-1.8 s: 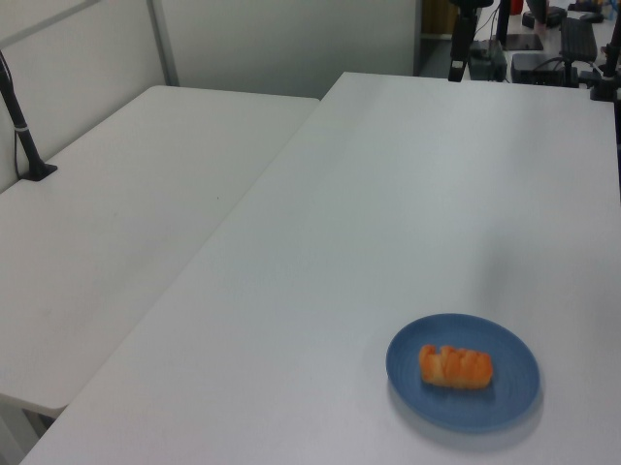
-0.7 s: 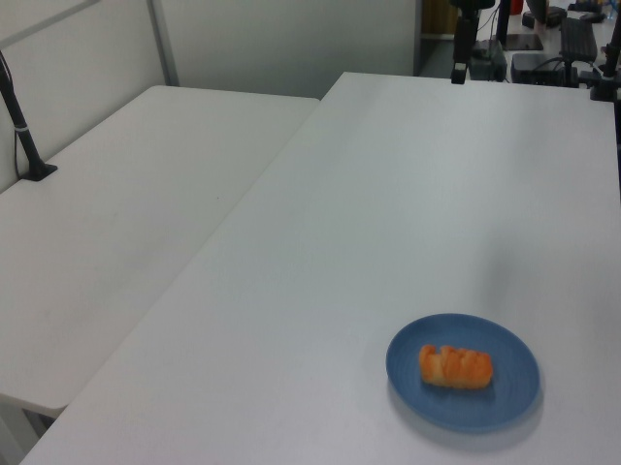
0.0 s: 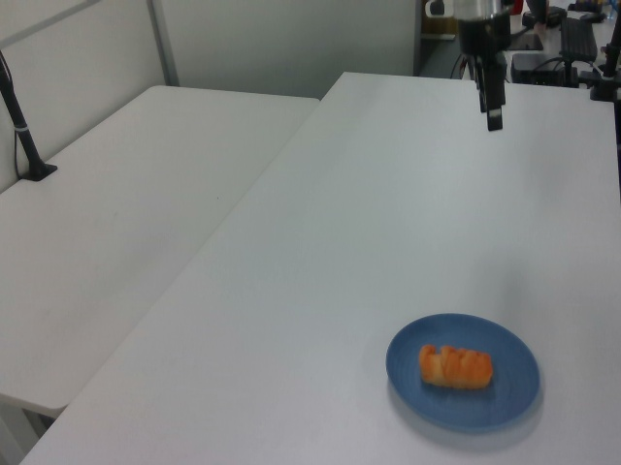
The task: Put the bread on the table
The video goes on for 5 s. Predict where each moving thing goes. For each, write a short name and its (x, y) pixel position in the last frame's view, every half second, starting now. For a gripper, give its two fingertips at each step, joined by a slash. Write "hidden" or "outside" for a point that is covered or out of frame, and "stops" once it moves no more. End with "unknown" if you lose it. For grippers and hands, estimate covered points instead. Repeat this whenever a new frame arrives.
golden bread roll: (455, 368) (455, 368) (455, 368) (455, 368) (455, 368) (455, 366) (449, 355) (429, 308) (401, 217) (386, 141) (396, 109)
gripper: (486, 113)/(493, 130) (506, 169)/(516, 190) (489, 239)/(490, 269) (478, 301)/(479, 340) (461, 333)/(458, 374) (458, 345)/(456, 381) (454, 354)/(452, 372) (436, 311)/(433, 327) (402, 213)/(397, 224) (390, 137)/(385, 145) (399, 103)/(394, 110)

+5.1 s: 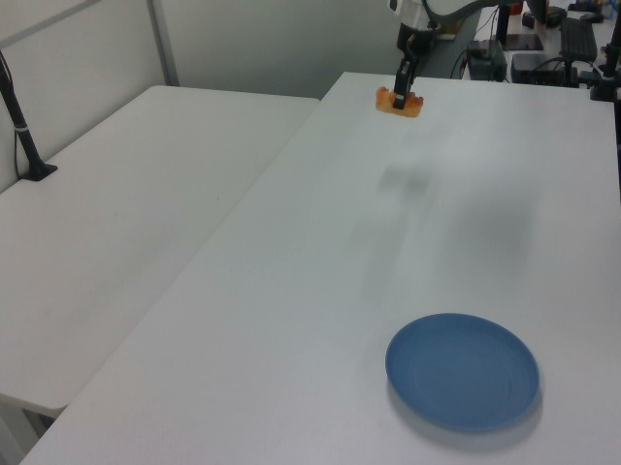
golden bread roll: (399, 103) (401, 110) (393, 122) (392, 128) stops
gripper: (403, 100)/(399, 107) (404, 106)/(400, 114) (397, 118)/(393, 127) (397, 121)/(392, 132) (399, 109)/(390, 127) (407, 69)/(394, 86) (457, 43)/(434, 53) (503, 36)/(475, 47) (511, 41)/(485, 55) (503, 60)/(486, 76) (478, 56)/(474, 73)

